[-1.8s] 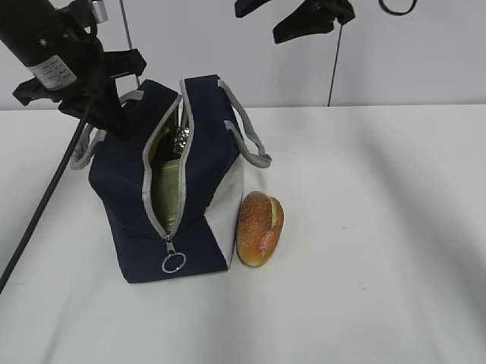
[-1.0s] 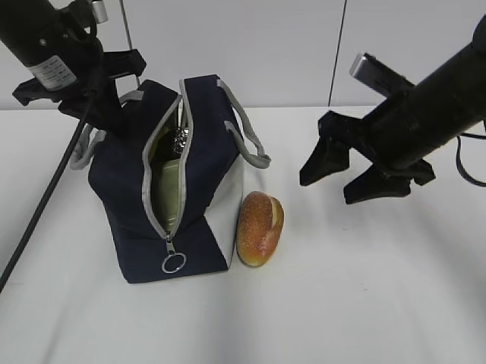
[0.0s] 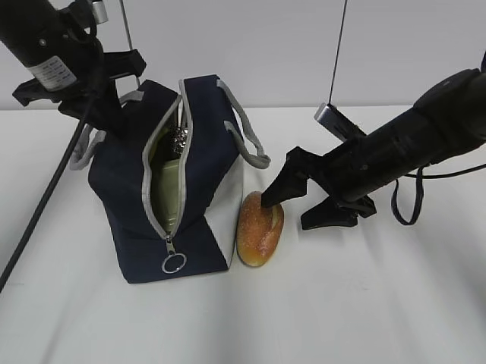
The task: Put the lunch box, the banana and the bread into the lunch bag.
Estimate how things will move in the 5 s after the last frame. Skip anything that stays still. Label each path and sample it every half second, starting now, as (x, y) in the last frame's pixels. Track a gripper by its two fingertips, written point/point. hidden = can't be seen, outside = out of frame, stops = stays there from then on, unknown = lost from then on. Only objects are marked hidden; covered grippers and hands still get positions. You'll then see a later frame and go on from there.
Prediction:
bread roll: (260, 228) (259, 229) (258, 229) (256, 230) (281, 217) (255, 173) (217, 124) (186, 101) (188, 140) (183, 178) (163, 179)
green lunch box: (172, 197) (171, 197) (170, 197) (169, 197) (171, 197) (172, 197) (172, 197) (172, 197) (181, 198) stops
robot's right gripper: (262, 203)/(297, 223) (251, 201)/(283, 219) (243, 218)/(272, 234) (245, 219)/(267, 232) (267, 213)/(289, 225) (303, 152)/(324, 167) (235, 90)/(251, 117) (179, 82)/(202, 104) (179, 129)/(202, 147) (171, 120)/(204, 142) (179, 113)/(211, 127)

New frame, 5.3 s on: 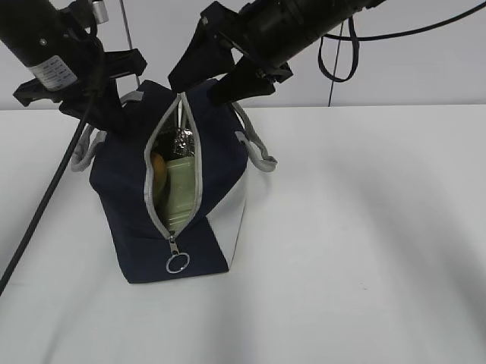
navy lunch bag: (172, 181) (172, 181) (172, 181) (174, 180) (176, 178) (181, 175) (213, 163) (248, 155) (254, 165) (258, 160) (261, 152)
green lunch box: (181, 196) (181, 196) (181, 196) (183, 196) (185, 195) (187, 194) hidden hidden hidden hidden (263, 186)
yellow banana: hidden hidden hidden hidden hidden hidden (220, 144) (242, 143) (250, 151) (256, 145) (257, 140)
robot's left gripper: (125, 134)/(125, 134) (125, 134)/(125, 134) (125, 134)/(125, 134) (125, 134)/(125, 134) (126, 133)/(126, 133) (157, 128)/(157, 128) (185, 102)/(185, 102) (209, 107)/(210, 107) (220, 108)/(220, 108) (222, 99)/(222, 99) (221, 89)/(221, 89)
robot's right gripper: (174, 84)/(205, 99) (178, 72)/(210, 86) (221, 97)/(248, 101) (211, 124)/(236, 130) (222, 131)/(225, 132) (227, 114)/(227, 114) (250, 97)/(250, 97) (281, 82)/(281, 82) (295, 110)/(295, 110) (300, 106)/(300, 106) (310, 104)/(310, 104)

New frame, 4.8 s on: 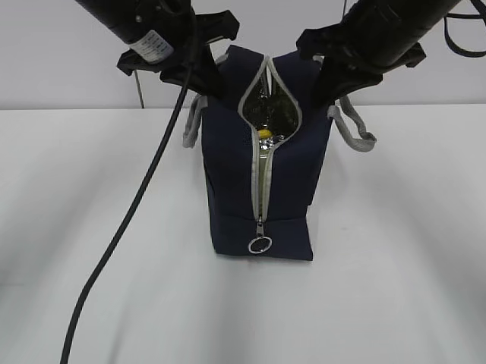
yellow banana: (259, 140) (255, 140) (251, 136) stops
robot's left gripper: (224, 92)/(224, 92) (218, 93)/(218, 93) (204, 97)/(204, 97) (205, 93)/(205, 93) (184, 101)/(219, 95) (167, 72)/(201, 68) (137, 101)/(171, 98) (100, 107)/(136, 107) (84, 138)/(118, 141) stops
robot's right gripper: (312, 100)/(312, 100) (306, 108)/(306, 108) (302, 84)/(302, 84) (297, 99)/(297, 99) (282, 100)/(313, 99) (290, 92)/(324, 94) (290, 131)/(325, 130) (300, 210)/(330, 201) (294, 292)/(316, 266) (299, 310)/(313, 274) (275, 313)/(291, 282)

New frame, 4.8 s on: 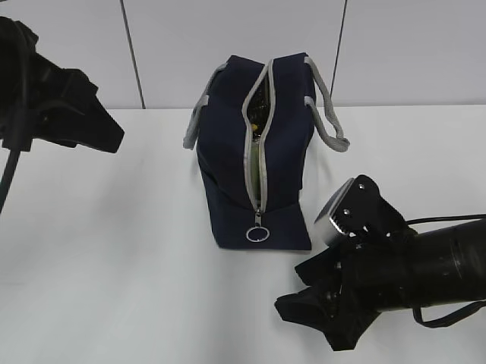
robot's left gripper: (83, 138)/(116, 141) (84, 138)/(115, 141) (81, 146)/(111, 150) (82, 150)/(107, 153) (81, 153)/(106, 156) (80, 153)/(105, 157) (80, 153)/(105, 157) (79, 156)/(104, 160) stops
robot's right gripper: (280, 311)/(296, 279) (267, 301)/(280, 267) (255, 287)/(267, 255) (257, 276)/(270, 245) (262, 274)/(275, 243) (262, 264)/(274, 234) (253, 263)/(265, 233) (248, 269)/(260, 239) (246, 260)/(258, 232) (247, 252)/(255, 231) (256, 247)/(262, 234)

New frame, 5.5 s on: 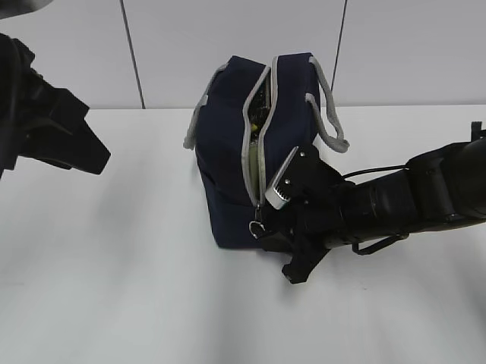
navy lunch bag: (257, 152) (257, 152) (257, 152) (257, 152) (257, 152) (257, 150) (256, 149) (256, 147) (256, 144) stops
robot's left gripper: (78, 159)/(102, 162) (78, 159)/(102, 163) (78, 159)/(102, 163) (78, 159)/(102, 162) (78, 158)/(102, 162) (78, 158)/(103, 162) (78, 158)/(103, 162) (79, 158)/(102, 161) (79, 158)/(103, 161) (79, 156)/(103, 160) (138, 142)/(156, 151)
robot's right gripper: (258, 245)/(263, 236) (262, 235)/(262, 235) (274, 235)/(274, 235) (270, 246)/(270, 246) (271, 216)/(271, 216) (259, 179)/(259, 179) (248, 133)/(248, 133) (252, 108)/(252, 108) (249, 87)/(249, 87) (247, 76)/(247, 76) (247, 76)/(247, 76)

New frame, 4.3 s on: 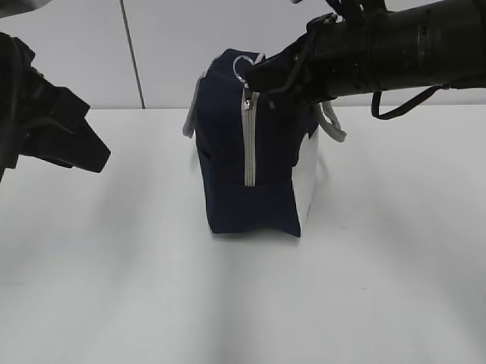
navy lunch bag: (255, 142) (255, 142) (255, 142) (255, 142) (255, 142) (255, 142) (262, 152) (263, 159) (263, 162) (261, 166) (261, 169)
robot's left gripper: (79, 158)/(103, 161) (102, 130)/(123, 137) (170, 127)/(190, 137) (185, 121)/(206, 127) (194, 118)/(215, 124) (208, 121)/(216, 123) (231, 134)/(232, 134) (230, 151)/(230, 151) (227, 158)/(227, 158) (226, 174)/(226, 174) (224, 180)/(224, 180)
robot's right gripper: (247, 80)/(247, 80) (247, 76)/(247, 76) (247, 76)/(247, 76) (247, 76)/(247, 76) (246, 76)/(246, 76) (243, 78)/(243, 78) (239, 80)/(239, 80) (244, 79)/(244, 79) (257, 82)/(257, 82) (243, 82)/(243, 82) (241, 69)/(241, 69)

